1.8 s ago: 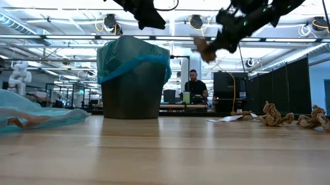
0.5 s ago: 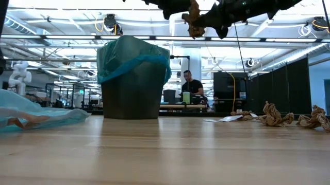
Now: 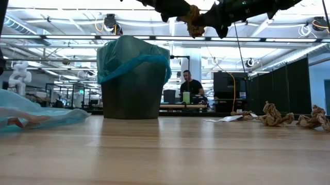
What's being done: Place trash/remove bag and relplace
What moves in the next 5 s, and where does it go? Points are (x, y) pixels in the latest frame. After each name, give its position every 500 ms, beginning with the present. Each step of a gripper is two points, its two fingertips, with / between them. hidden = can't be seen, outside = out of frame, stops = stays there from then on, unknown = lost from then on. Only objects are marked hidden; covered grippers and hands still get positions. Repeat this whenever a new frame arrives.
black trash bin: (133, 79) (133, 79) (133, 79) (133, 79) (133, 79) (133, 79) (133, 79) (145, 76) (155, 73) stops
blue bin liner bag: (133, 57) (133, 57) (133, 57) (133, 57) (133, 57) (133, 57) (134, 57) (145, 51) (155, 45) stops
crumpled brown paper: (193, 21) (193, 19) (194, 20) (191, 18) (177, 16) (141, 30) (154, 46) hidden hidden hidden hidden
robot's left gripper: (192, 12)/(192, 7) (186, 11)/(186, 8) (197, 10)/(199, 7) (195, 8)/(195, 8) (181, 5)/(181, 5) (142, 32)/(142, 32) (159, 48)/(159, 48) (162, 52)/(162, 52) (164, 46)/(164, 46) (168, 33)/(169, 31) (147, 21)/(147, 21)
robot's right gripper: (193, 23)/(193, 23) (193, 22)/(193, 22) (193, 23)/(193, 23) (193, 22)/(193, 24) (192, 5)/(193, 14) (206, 20)/(208, 26) (206, 21)/(209, 27) (206, 22)/(209, 28) (209, 24)/(211, 30) (214, 25)/(215, 31) (233, 66)/(236, 68)

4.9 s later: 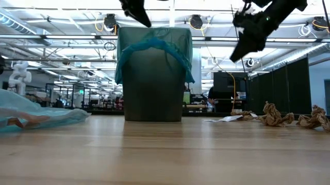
small crumpled brown paper: (243, 115) (243, 115) (243, 115) (236, 105) (194, 18) hidden hidden hidden hidden hidden hidden
robot's left gripper: (150, 25)/(150, 25) (139, 17)/(139, 17) (139, 34)/(139, 34) (137, 39)/(137, 39) (136, 27)/(136, 27) (137, 23)/(137, 23) (137, 25)/(137, 25) (137, 25)/(137, 25) (137, 25)/(137, 25) (136, 27)/(136, 27) (136, 29)/(136, 29)
robot's right gripper: (230, 60)/(233, 62) (240, 91)/(244, 91) (238, 114)/(242, 112) (233, 104)/(233, 104) (193, 18)/(193, 18) (164, 23)/(166, 25) (197, 24)/(197, 28) (228, 79)/(232, 82) (231, 102)/(240, 107) (230, 118)/(240, 122) (230, 117)/(230, 117)

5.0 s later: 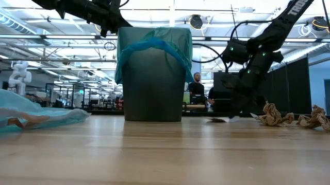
brown and white wrapper: (261, 117) (261, 117) (261, 117) (261, 117) (261, 117) (261, 117) (261, 117) (257, 113) (231, 93) (191, 33) hidden
robot's left gripper: (136, 29)/(136, 29) (136, 29)/(136, 29) (135, 29)/(135, 29) (135, 30)/(135, 30) (135, 32)/(135, 32) (134, 33)/(134, 33) (133, 33)/(133, 33) (133, 33)/(133, 33) (133, 34)/(133, 34) (133, 35)/(133, 35) (132, 37)/(132, 37)
robot's right gripper: (230, 117)/(230, 117) (218, 62)/(218, 62) (198, 16)/(198, 16) (173, 32)/(174, 32) (188, 20)/(188, 24) (244, 79)/(244, 81) (264, 115)/(267, 110) (270, 119)/(270, 117) (238, 88)/(238, 88) (204, 14)/(204, 14) (173, 9)/(173, 10)

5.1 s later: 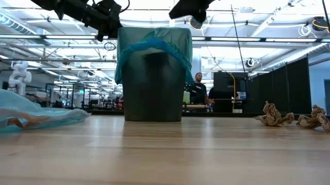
crumpled brown paper: (274, 117) (274, 117) (273, 117) (268, 115) (251, 88) (208, 1) (178, 18) (159, 31) hidden hidden hidden
robot's left gripper: (132, 37)/(132, 37) (132, 37)/(132, 37) (132, 38)/(132, 38) (132, 39)/(132, 39) (132, 39)/(132, 39) (132, 38)/(132, 38) (132, 38)/(132, 38) (131, 40)/(131, 40) (131, 41)/(131, 41) (130, 42)/(130, 42) (130, 44)/(130, 44)
robot's right gripper: (171, 15)/(171, 17) (211, 26)/(212, 32) (273, 89)/(272, 95) (268, 119)/(268, 121) (259, 99)/(259, 99) (208, 0)/(208, 0) (173, 24)/(173, 24) (153, 36)/(154, 38) (170, 26)/(173, 33) (225, 27)/(226, 30) (288, 84)/(293, 87)

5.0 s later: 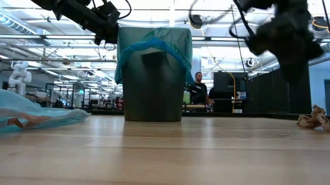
long crumpled brown paper: (316, 120) (316, 120) (315, 120) (278, 63) hidden hidden hidden hidden hidden hidden hidden
robot's left gripper: (130, 44)/(130, 44) (131, 51)/(131, 51) (132, 52)/(132, 52) (134, 46)/(134, 46) (135, 41)/(135, 41) (134, 42)/(134, 42) (135, 38)/(135, 38) (130, 14)/(130, 14) (135, 32)/(133, 33) (147, 48)/(144, 51) (148, 31)/(148, 31)
robot's right gripper: (288, 84)/(293, 87) (302, 116)/(318, 119) (310, 124)/(310, 124) (258, 64)/(258, 64) (185, 2)/(185, 2) (158, 36)/(159, 37) (154, 24)/(158, 31) (177, 23)/(179, 28) (179, 24)/(181, 30) (179, 24)/(181, 30) (184, 33)/(187, 37)

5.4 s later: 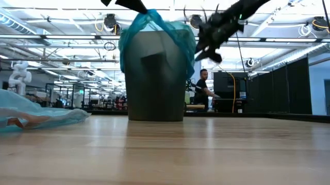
black trash bin: (156, 75) (155, 74) (150, 74) (149, 73) (146, 73) (140, 72) (131, 71) (121, 69) (120, 69) (120, 69) (110, 68)
blue bin liner bag: (158, 37) (157, 36) (155, 37) (154, 36) (151, 34) (145, 33) (135, 32) (124, 31) (122, 31) (122, 31) (113, 30)
robot's left gripper: (147, 11)/(147, 11) (140, 12)/(140, 12) (136, 20)/(136, 20) (133, 15)/(133, 15) (124, 13)/(124, 13) (123, 13)/(123, 13) (119, 16)/(119, 16) stops
robot's right gripper: (191, 54)/(194, 60) (179, 67)/(180, 75) (173, 58)/(173, 58) (184, 30)/(184, 30) (189, 68)/(189, 68) (168, 71)/(168, 71) (173, 71)/(173, 71) (179, 59)/(179, 59) (167, 53)/(168, 56) (157, 58)/(158, 69) (150, 63)/(150, 63)

